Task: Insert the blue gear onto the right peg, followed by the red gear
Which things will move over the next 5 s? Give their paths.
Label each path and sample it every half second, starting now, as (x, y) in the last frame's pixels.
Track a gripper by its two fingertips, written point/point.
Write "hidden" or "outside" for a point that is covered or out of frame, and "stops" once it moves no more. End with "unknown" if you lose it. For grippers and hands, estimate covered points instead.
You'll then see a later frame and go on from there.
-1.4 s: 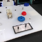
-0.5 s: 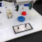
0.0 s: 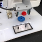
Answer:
blue gear: (21, 19) (21, 19) (21, 19) (22, 19) (22, 19) (23, 18) (24, 17) (27, 18) (28, 20) (27, 23) (27, 23)
robot gripper: (17, 16)/(29, 14) (17, 18)/(28, 16) (17, 20)/(28, 18) (17, 21)/(27, 19) (18, 21)/(26, 19) (19, 20)/(28, 18) (20, 20)/(29, 18) (22, 21)/(31, 19) (23, 23)/(33, 21) (22, 25)/(32, 23) (22, 26)/(32, 24)

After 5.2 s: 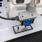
blue gear: (27, 23) (26, 25) (26, 26) (26, 27) stops
robot gripper: (23, 25)/(32, 23) (22, 27)/(31, 25) (22, 29)/(31, 27) (21, 28)/(32, 25) (21, 25)/(34, 22) (21, 19)/(33, 17) (20, 15)/(30, 13) (19, 15)/(30, 13) (19, 14)/(29, 13) (19, 15)/(29, 14) (19, 16)/(29, 14)

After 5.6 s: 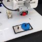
red gear: (24, 14) (25, 12) (28, 9) (30, 10) (31, 12) (32, 16) (30, 21) (29, 23) (28, 23) (27, 23) (26, 24)
robot gripper: (22, 15)/(27, 14) (23, 13)/(28, 12) (25, 11)/(31, 10) (27, 12)/(33, 11) (28, 14)/(35, 13) (28, 18)/(36, 17) (27, 23)/(34, 22) (26, 26)/(33, 24) (25, 26)/(32, 24) (24, 26)/(31, 24) (23, 26)/(31, 24)

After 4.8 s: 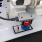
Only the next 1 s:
red gear: (27, 23) (26, 24) (26, 25)
robot gripper: (23, 25)/(31, 24) (23, 26)/(30, 25) (23, 27)/(30, 26)

